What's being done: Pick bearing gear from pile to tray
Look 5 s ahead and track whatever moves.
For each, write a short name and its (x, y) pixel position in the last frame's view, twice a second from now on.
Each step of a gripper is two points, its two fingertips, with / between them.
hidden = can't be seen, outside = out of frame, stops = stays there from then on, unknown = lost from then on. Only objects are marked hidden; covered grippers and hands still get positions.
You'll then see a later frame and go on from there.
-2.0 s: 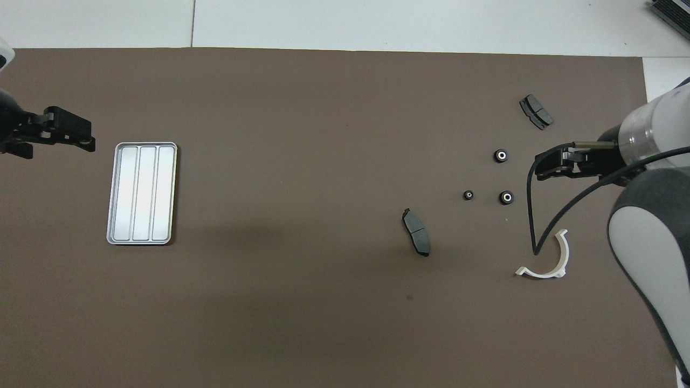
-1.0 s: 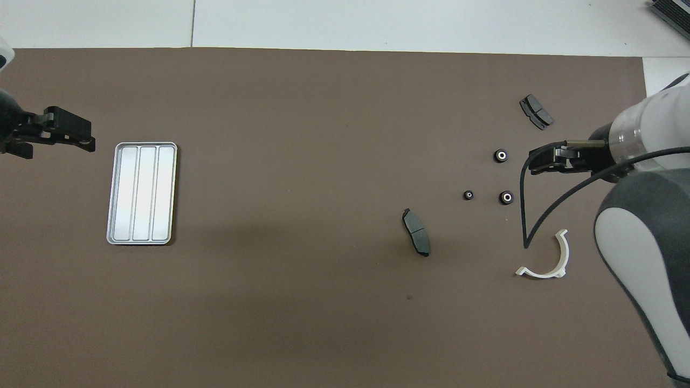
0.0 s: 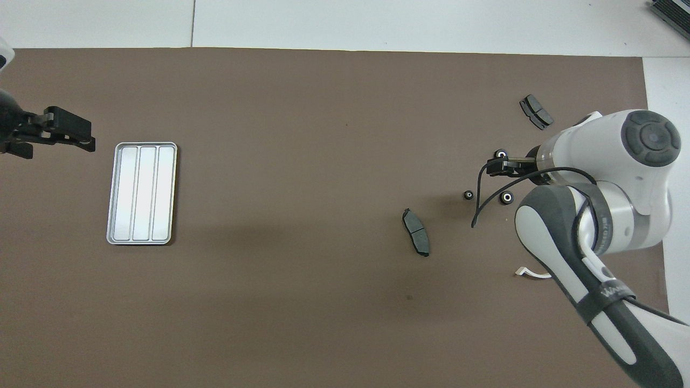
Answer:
robot's right gripper: (536, 175)/(494, 172) (529, 182)/(493, 179) (523, 192)/(491, 190) (519, 198)/(491, 197) (513, 194)/(500, 194) (497, 184)/(483, 183) (422, 194)/(408, 189) (351, 206)/(338, 199) (331, 208)/(319, 201) (333, 208)/(321, 200) (347, 203)/(320, 186)

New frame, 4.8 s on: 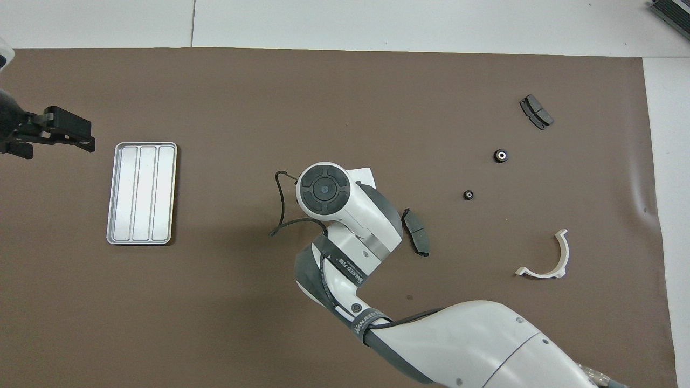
robot's left gripper: (87, 144)/(27, 150) (87, 144)/(27, 150) (87, 144)/(27, 150) (87, 144)/(27, 150) (87, 144)/(27, 150) (86, 144)/(27, 151) (120, 149)/(58, 153) (292, 180)/(241, 187) (333, 189)/(293, 194) (336, 188)/(297, 192) (343, 174)/(304, 177)
robot's right gripper: (340, 205)/(319, 192) (371, 184)/(341, 169) (437, 165)/(402, 153) (491, 152)/(453, 147) (510, 150)/(475, 147) (515, 153)/(481, 150) (517, 155)/(484, 152) (505, 152)/(489, 151) (504, 152)/(490, 151) (503, 151)/(490, 150) (496, 145)/(482, 144)

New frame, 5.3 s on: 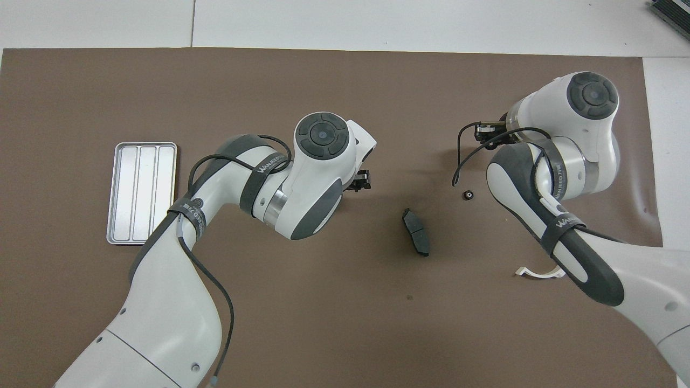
black bearing gear: hidden hidden hidden hidden hidden hidden (277, 172) (207, 166) (163, 177) (156, 183) (156, 184)
robot's left gripper: (353, 185)/(315, 187) (348, 196)/(311, 198) (344, 199)/(312, 200) (341, 200)/(315, 201) (332, 198)/(315, 199) (329, 198)/(315, 198) (300, 174)/(287, 175) (211, 157)/(197, 156) (166, 172)/(153, 168) (162, 177)/(142, 172) (194, 163)/(168, 159)
robot's right gripper: (498, 140)/(484, 139) (508, 146)/(493, 145) (501, 153)/(484, 153) (490, 159)/(473, 159) (484, 162)/(467, 161) (473, 168)/(457, 167) (445, 179)/(430, 177) (383, 201)/(369, 197) (342, 202)/(330, 196) (340, 200)/(320, 189) (386, 185)/(352, 170)

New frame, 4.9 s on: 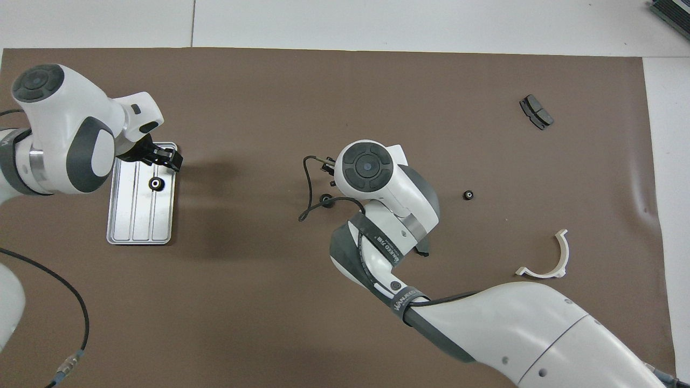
black bearing gear: (326, 200) (326, 200) (326, 200) (326, 200) hidden hidden (250, 166) (140, 177) (132, 195) (129, 202) (129, 202)
small black bearing gear: (468, 195) hidden hidden (468, 195) (468, 195) hidden hidden hidden hidden hidden (323, 197)
robot's left gripper: (174, 165)/(148, 160) (278, 170)/(251, 172) (327, 185)/(304, 187) (334, 194)/(311, 195) (336, 197)/(316, 198) (330, 197)/(317, 198) (259, 157)/(244, 159) (148, 176)/(134, 174) (133, 202)/(116, 197) (175, 185)/(138, 176) (297, 189)/(260, 190)
robot's right gripper: (371, 190)/(337, 173) (449, 188)/(411, 180) (480, 190)/(441, 186) (484, 192)/(452, 190) (481, 196)/(458, 195) (473, 195)/(463, 194) (447, 188)/(438, 186) (365, 197)/(356, 193) (331, 201)/(323, 196) (360, 189)/(328, 173) (432, 164)/(393, 153)

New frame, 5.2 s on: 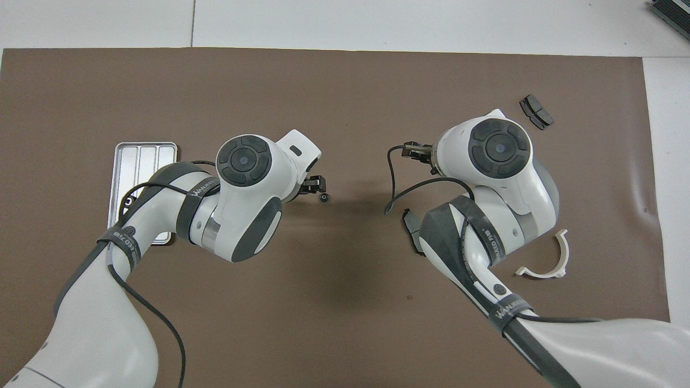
small black bearing gear: (323, 197) (323, 197) hidden hidden hidden hidden hidden (142, 193) (142, 202) stops
robot's left gripper: (311, 187)/(275, 189) (326, 176)/(291, 178) (342, 190)/(311, 191) (333, 195)/(313, 196) (327, 197)/(317, 198) (320, 192)/(310, 192) (224, 161)/(213, 161) (143, 194)/(133, 191) (150, 202)/(129, 196) (128, 167)/(85, 156) (78, 154)/(19, 144)
robot's right gripper: (456, 163)/(415, 154) (470, 166)/(426, 160) (478, 164)/(434, 160) (535, 158)/(487, 155) (634, 160)/(576, 159) (651, 176)/(590, 175) (652, 184)/(591, 184) (651, 176)/(590, 176) (642, 176)/(583, 176) stops

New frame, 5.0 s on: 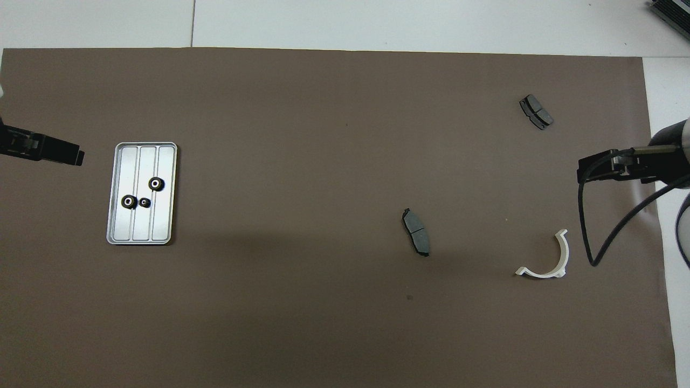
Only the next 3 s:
robot's left gripper: (75, 156)/(15, 145) (67, 161)/(7, 151) (68, 162)/(7, 152) (70, 157)/(8, 157) stops

